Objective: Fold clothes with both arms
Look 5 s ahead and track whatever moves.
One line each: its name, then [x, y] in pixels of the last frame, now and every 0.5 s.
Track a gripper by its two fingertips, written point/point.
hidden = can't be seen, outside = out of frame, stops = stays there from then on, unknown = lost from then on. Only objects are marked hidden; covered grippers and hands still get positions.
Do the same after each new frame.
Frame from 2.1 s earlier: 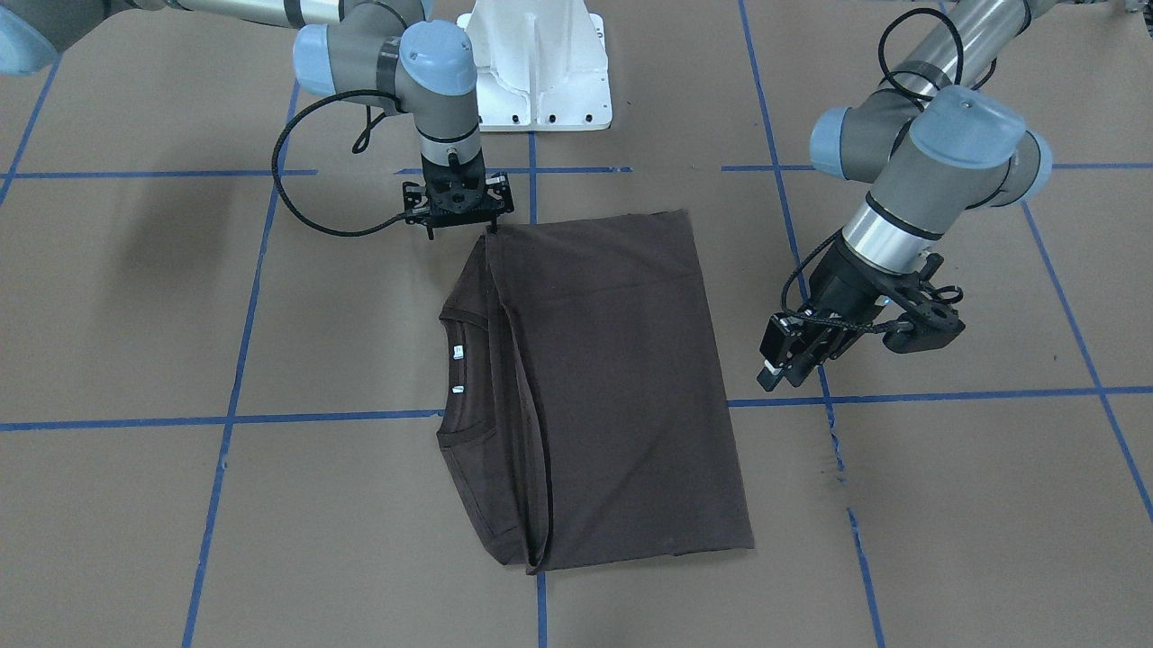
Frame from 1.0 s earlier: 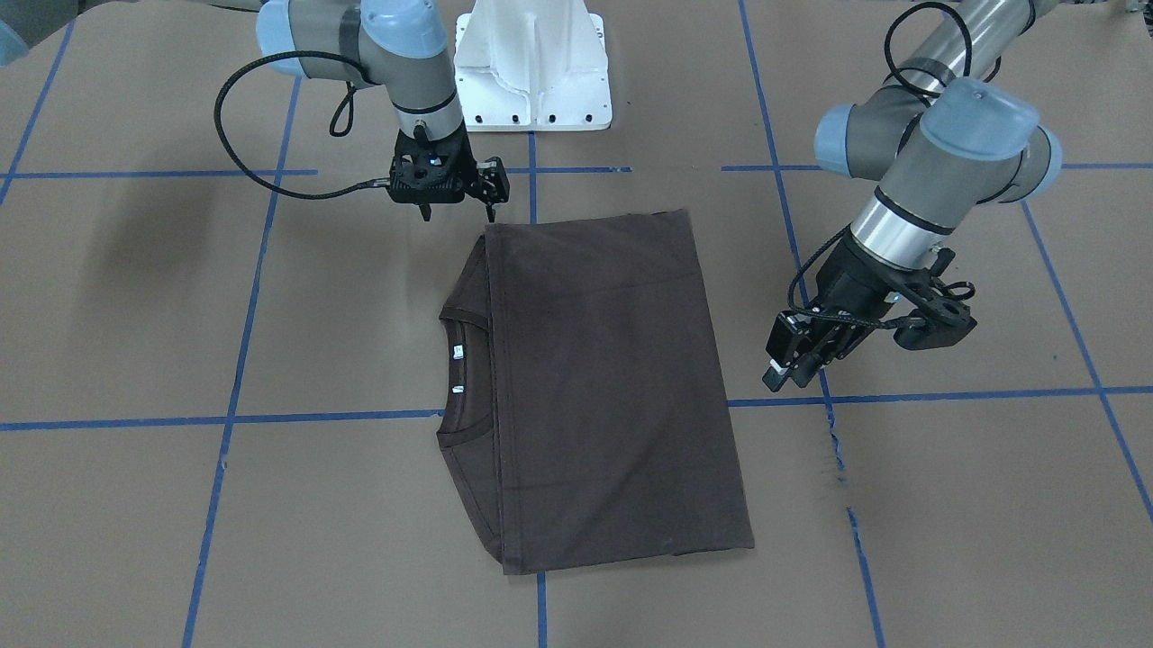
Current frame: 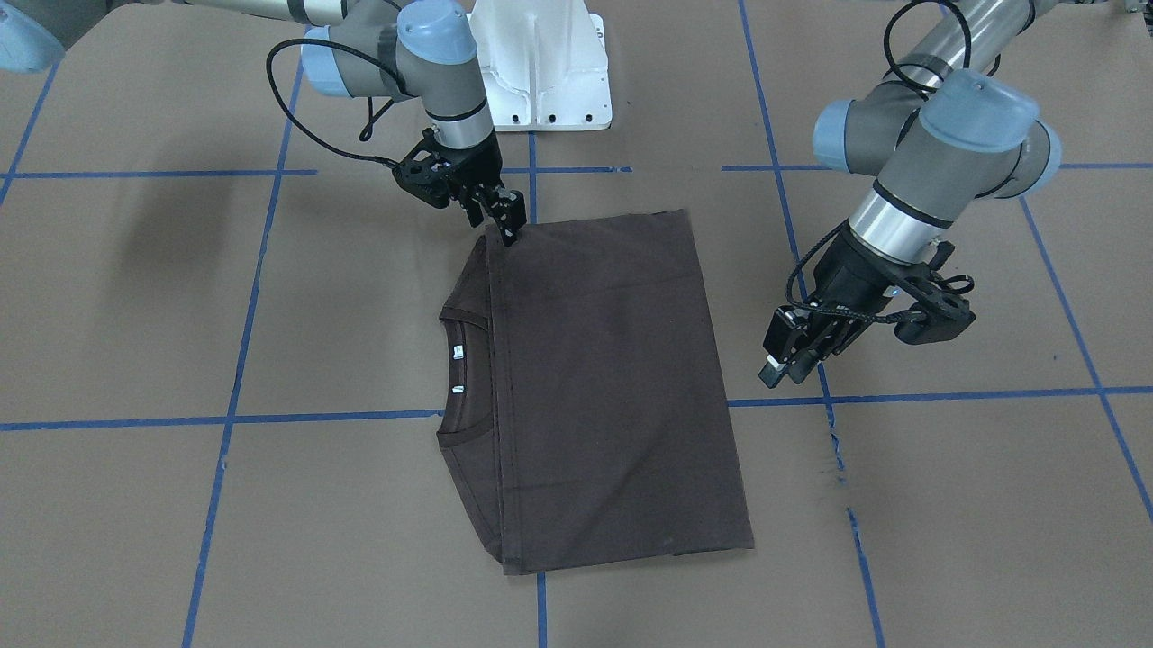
dark brown T-shirt: [593, 392] [593, 392] [593, 392] [593, 392] [582, 380] [560, 344] [542, 313] stops
robot's left gripper: [791, 382]/[766, 385] [791, 381]/[766, 384] [791, 380]/[766, 383] [792, 379]/[767, 382] [787, 374]/[763, 379] [711, 294]/[690, 299] [659, 202]/[640, 208] [647, 166]/[625, 175] [648, 152]/[628, 162] stops
robot's right gripper: [511, 245]/[479, 227] [511, 252]/[481, 234] [508, 253]/[492, 244] [502, 246]/[500, 245] [488, 236]/[487, 235] [472, 192]/[470, 191] [465, 166]/[464, 165] stops

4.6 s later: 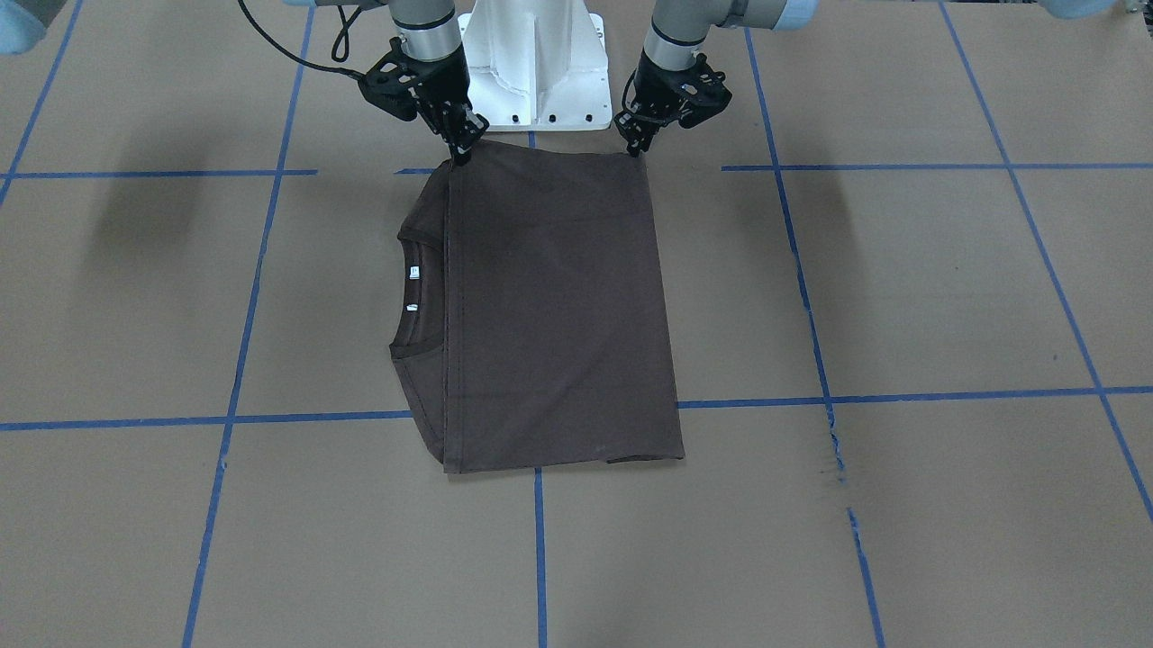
dark brown T-shirt: [541, 310] [540, 308] [539, 307] [539, 306] [539, 305] [539, 305] [535, 300] [528, 292] [521, 283] [519, 306] [520, 342]
robot's left gripper: [640, 153]/[628, 159] [641, 153]/[625, 161] [637, 156]/[621, 164] [643, 161]/[626, 170] [645, 155]/[627, 164] [633, 152]/[622, 158] [624, 152]/[623, 152] [620, 134]/[619, 134] [618, 125]/[618, 125] [618, 231]/[617, 231] [649, 345]/[649, 345]
robot's right gripper: [464, 164]/[462, 164] [465, 161]/[463, 160] [465, 160]/[463, 159] [465, 160]/[463, 159] [465, 160]/[463, 159] [465, 158]/[464, 157] [466, 158]/[464, 157] [455, 141]/[454, 140] [440, 146]/[439, 145] [437, 243]/[436, 242] [443, 357]/[442, 355]

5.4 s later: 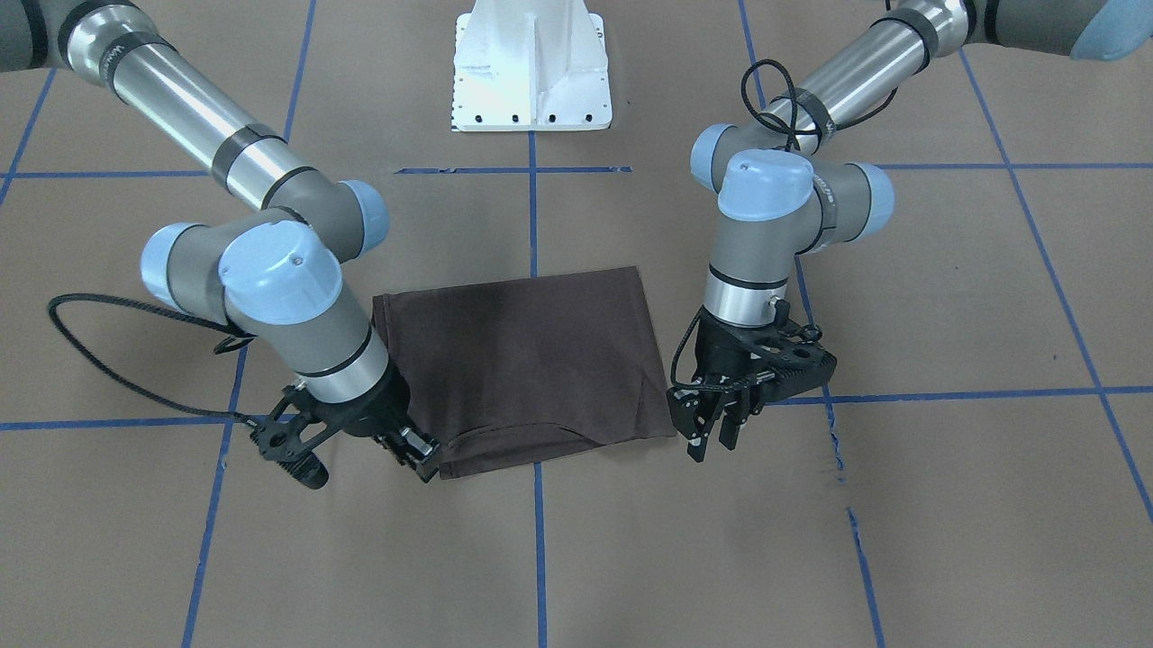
robot's left gripper: [721, 447]/[695, 457] [835, 407]/[769, 413] [1129, 395]/[1044, 379] outside outside outside outside outside outside outside outside
robot's right gripper: [429, 473]/[410, 460] [305, 505]/[252, 477] [25, 490]/outside outside outside outside outside outside outside outside outside

